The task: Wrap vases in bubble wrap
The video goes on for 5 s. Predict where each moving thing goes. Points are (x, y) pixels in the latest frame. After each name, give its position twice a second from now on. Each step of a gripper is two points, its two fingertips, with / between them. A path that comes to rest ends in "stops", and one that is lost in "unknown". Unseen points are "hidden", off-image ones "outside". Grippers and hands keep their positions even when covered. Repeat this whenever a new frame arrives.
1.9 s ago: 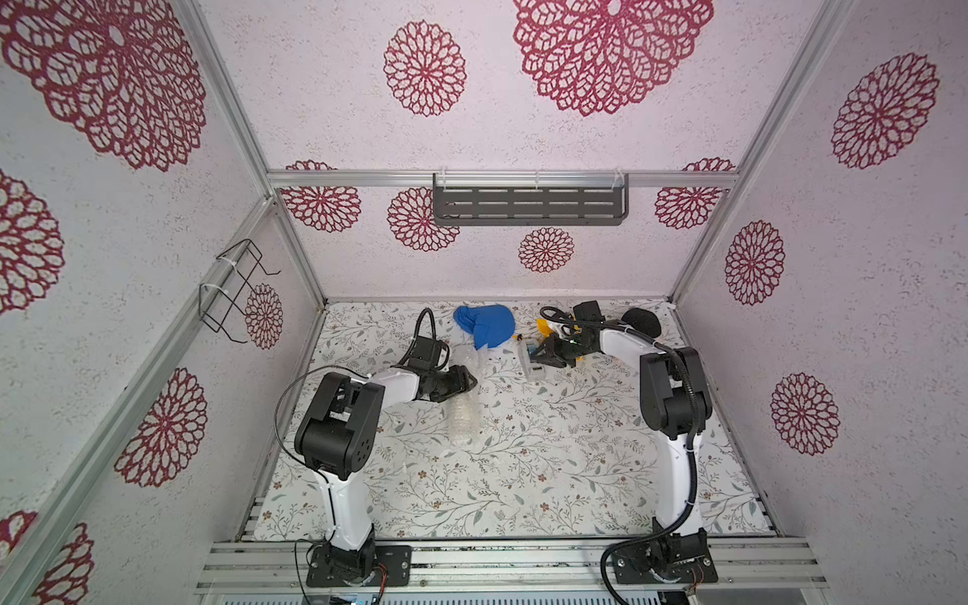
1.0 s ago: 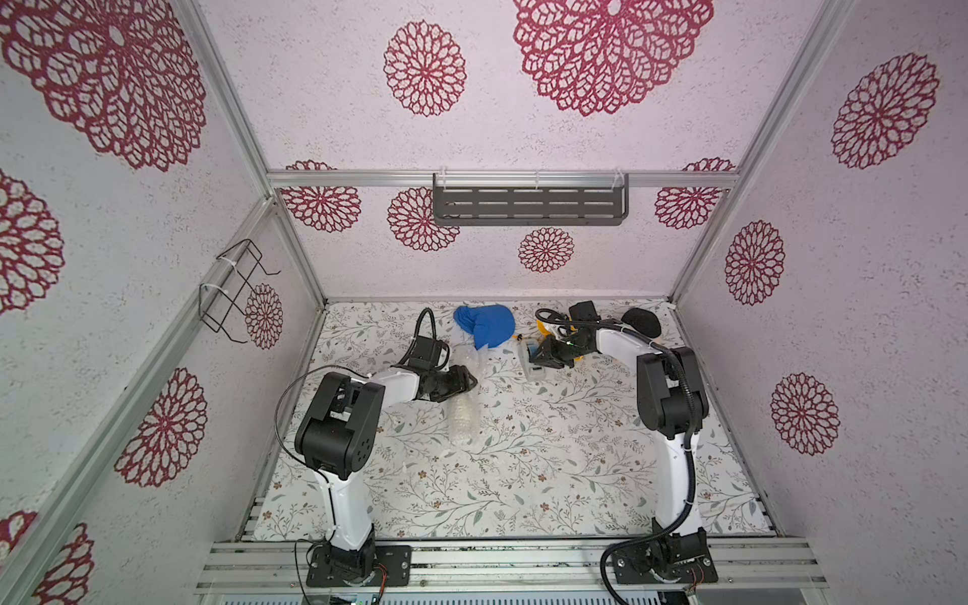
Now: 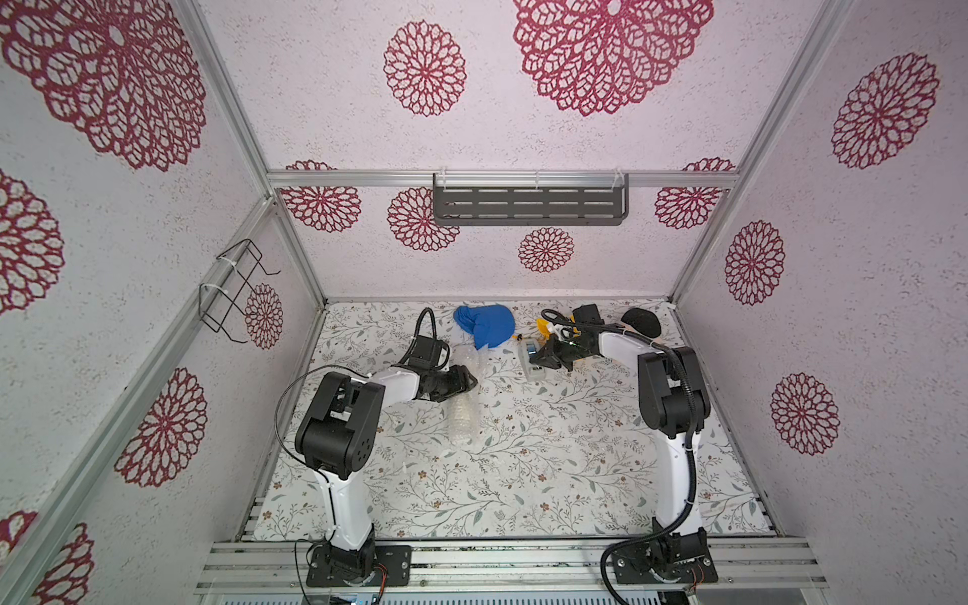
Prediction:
robot's right gripper: (531, 360)/(531, 360) (535, 360)/(535, 360) (535, 360)/(535, 360) (535, 355)/(535, 356) (537, 355)/(537, 356) (541, 362)/(541, 362) (544, 379)/(544, 379) (546, 384)/(546, 384) (547, 390)/(548, 390) (561, 385)/(561, 385) (564, 382)/(564, 382)

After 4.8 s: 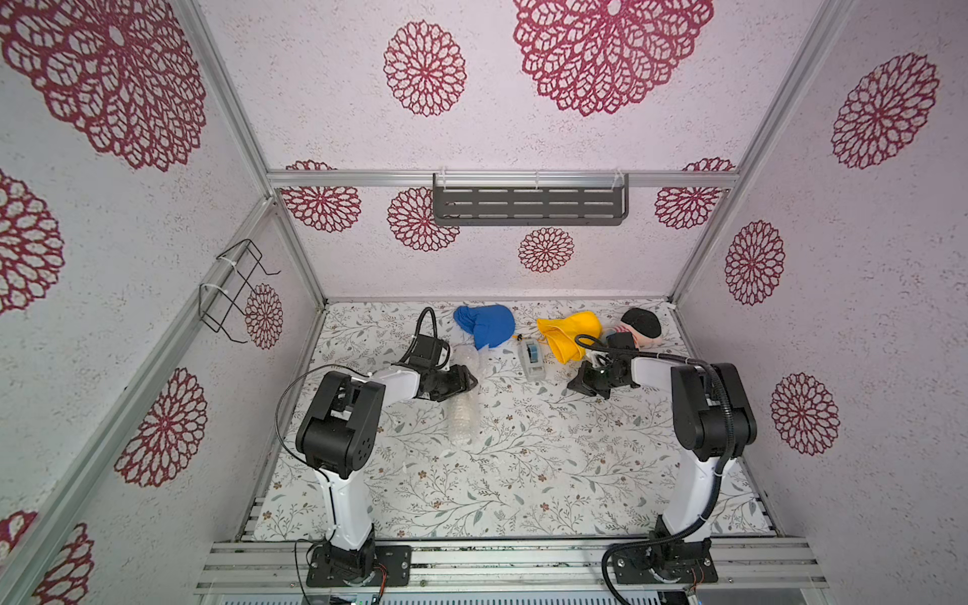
robot's right gripper: (568, 386)/(569, 387) (524, 372)/(524, 372) (500, 384)/(501, 384) (494, 385)/(494, 385) (489, 383)/(489, 383) (495, 386)/(496, 386) (497, 384)/(497, 384) (495, 383)/(496, 383) (500, 387)/(501, 387) stops

